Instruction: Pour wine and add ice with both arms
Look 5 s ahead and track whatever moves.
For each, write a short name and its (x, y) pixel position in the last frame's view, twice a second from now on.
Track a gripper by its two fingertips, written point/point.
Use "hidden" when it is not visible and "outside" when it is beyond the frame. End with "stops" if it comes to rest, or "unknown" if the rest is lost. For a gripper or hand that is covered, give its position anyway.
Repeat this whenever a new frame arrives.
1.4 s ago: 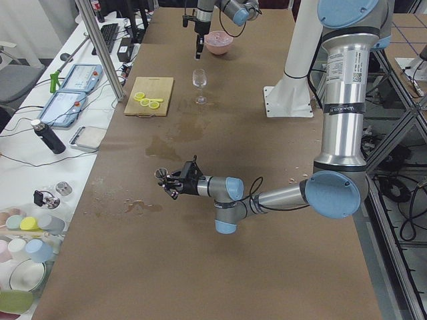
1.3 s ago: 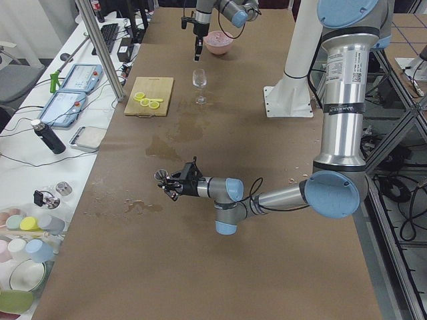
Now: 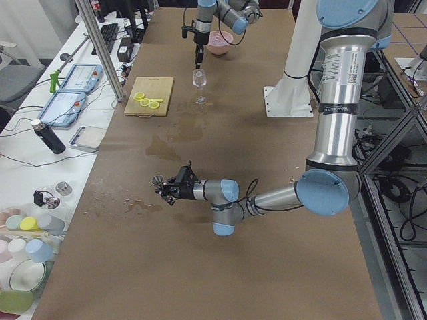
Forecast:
steel jigger: (160, 186) (161, 188) (162, 190) (163, 191) (164, 192) (165, 193) (165, 194) stops
ice cube: (198, 69) (199, 78) (199, 85) stops
robot's left gripper: (156, 191)/(158, 187) (157, 195)/(159, 191) (160, 196)/(162, 193) (162, 197)/(164, 193) (163, 198)/(164, 194) (164, 200)/(165, 197) (164, 201)/(166, 197) (164, 200)/(166, 196) (165, 202)/(166, 198) stops
robot's right gripper: (197, 70)/(196, 66) (197, 69)/(196, 64) (193, 59)/(193, 55) (196, 43)/(196, 39) (198, 28)/(198, 24) (202, 18)/(201, 14) (206, 11)/(206, 7) (207, 10)/(207, 6) (207, 9)/(207, 5) (208, 8)/(209, 4) (209, 7)/(209, 2)

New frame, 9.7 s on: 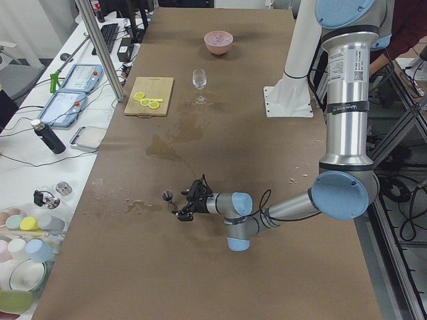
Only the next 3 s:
robot's left gripper: (173, 211)/(181, 194) (181, 216)/(190, 198) (174, 213)/(181, 193) (160, 203)/(165, 181) (155, 201)/(160, 178) (158, 214)/(162, 189) (163, 221)/(167, 196)

